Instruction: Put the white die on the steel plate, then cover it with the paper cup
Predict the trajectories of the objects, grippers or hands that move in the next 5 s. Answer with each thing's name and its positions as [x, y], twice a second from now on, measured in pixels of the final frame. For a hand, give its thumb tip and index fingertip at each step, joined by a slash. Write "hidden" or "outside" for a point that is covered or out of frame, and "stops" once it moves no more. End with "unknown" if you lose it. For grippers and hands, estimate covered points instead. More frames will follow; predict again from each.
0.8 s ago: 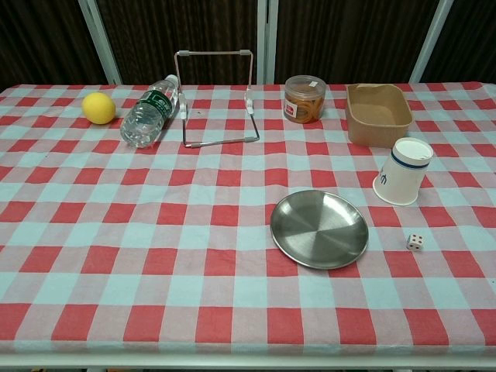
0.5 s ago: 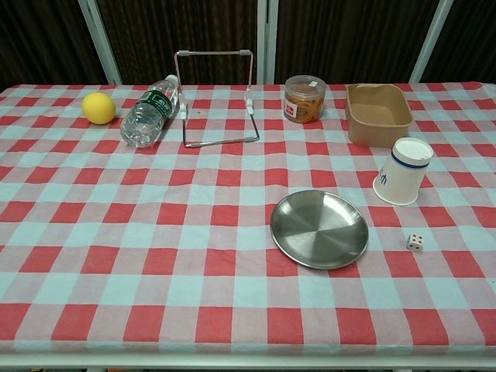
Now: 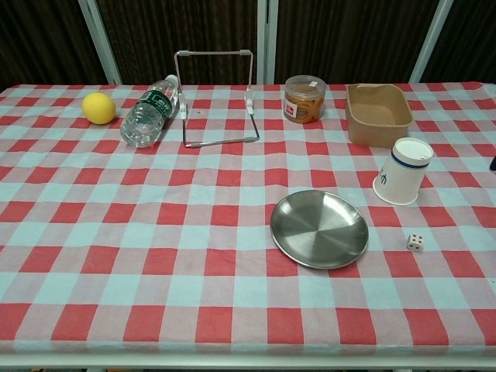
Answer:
white die: [415, 243] [415, 243] [413, 241] [395, 232] [347, 227] [310, 231] [305, 232] [305, 232] [305, 232] hidden hidden
white paper cup: [403, 172] [403, 172] [403, 172] [403, 172] [403, 172] [403, 172] [403, 172] [401, 171] [363, 174] [328, 194] [317, 214]
robot hand: [494, 198]/[491, 168] [454, 229]/[439, 205] [423, 247]/[402, 229] [400, 238]/[384, 225] [352, 232]/[339, 223] [345, 203]/[306, 142] [405, 182]/[372, 112] [419, 173]/[399, 127] [378, 177]/[355, 143] [344, 198]/[316, 165] [330, 219]/[302, 187]

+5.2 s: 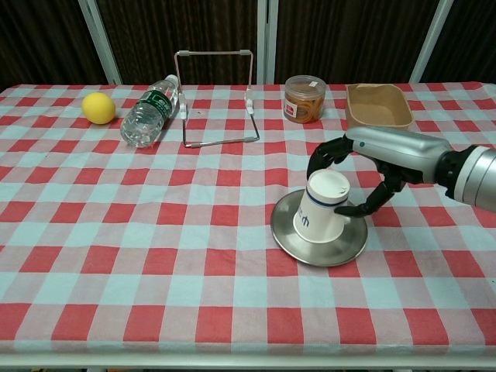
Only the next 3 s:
white paper cup: [322, 206] [322, 205] [316, 203] [318, 206] [319, 202] [347, 155] [369, 167]
round steel plate: [319, 227] [320, 227] [315, 239] [313, 238] stops
robot hand: [335, 210]/[308, 180] [335, 209]/[308, 179] [330, 207]/[303, 176] [332, 210]/[304, 179] [333, 206]/[304, 175] [362, 157]/[336, 120] [383, 162]/[354, 116]

